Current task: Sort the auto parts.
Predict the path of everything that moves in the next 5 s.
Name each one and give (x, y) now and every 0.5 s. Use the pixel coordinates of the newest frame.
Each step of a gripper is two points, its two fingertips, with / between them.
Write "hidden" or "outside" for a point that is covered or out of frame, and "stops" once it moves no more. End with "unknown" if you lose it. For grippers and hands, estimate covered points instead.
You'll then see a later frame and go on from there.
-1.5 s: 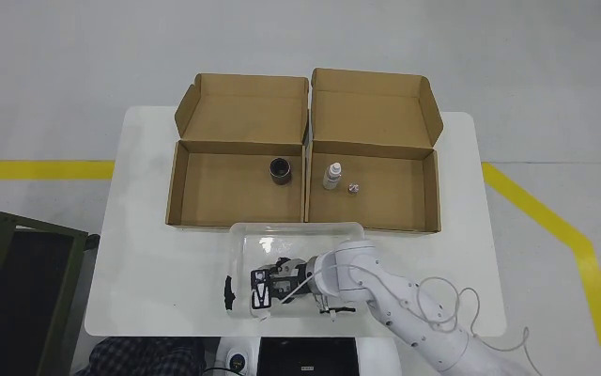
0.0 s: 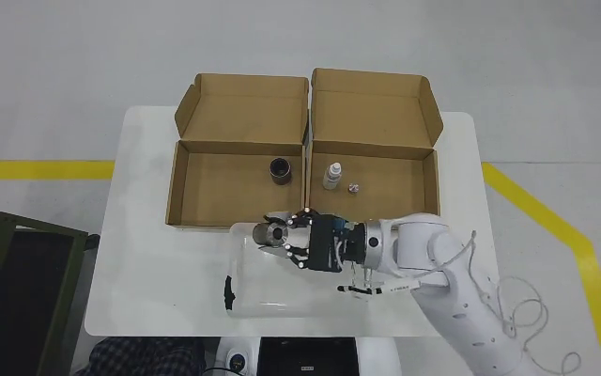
silver metal cylindrical bushing: (269, 234) (281, 224) (293, 214) (294, 205) (281, 200) hidden hidden hidden hidden hidden hidden
robot's right gripper: (260, 248)/(263, 221) (288, 226)/(294, 201) (295, 220)/(301, 195) (286, 215)/(293, 192) (268, 209)/(275, 187) (259, 203)/(265, 183) (255, 202)/(260, 183) (258, 202)/(262, 185) (263, 203)/(267, 186) (265, 205)/(269, 189) (265, 209)/(269, 187)

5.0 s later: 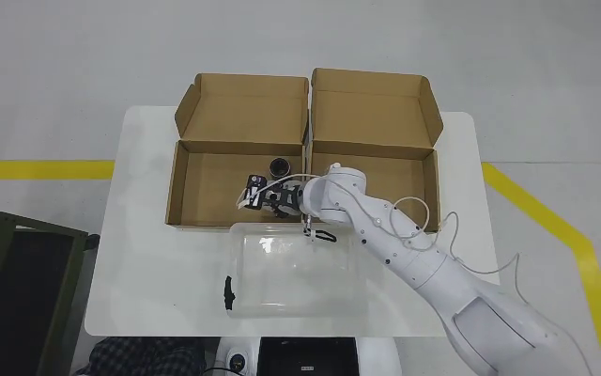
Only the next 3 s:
robot's right gripper: (265, 209)/(269, 187) (258, 206)/(263, 181) (253, 205)/(260, 177) (286, 204)/(299, 175) (317, 223)/(344, 179) (367, 231)/(414, 184) (404, 236)/(460, 197)

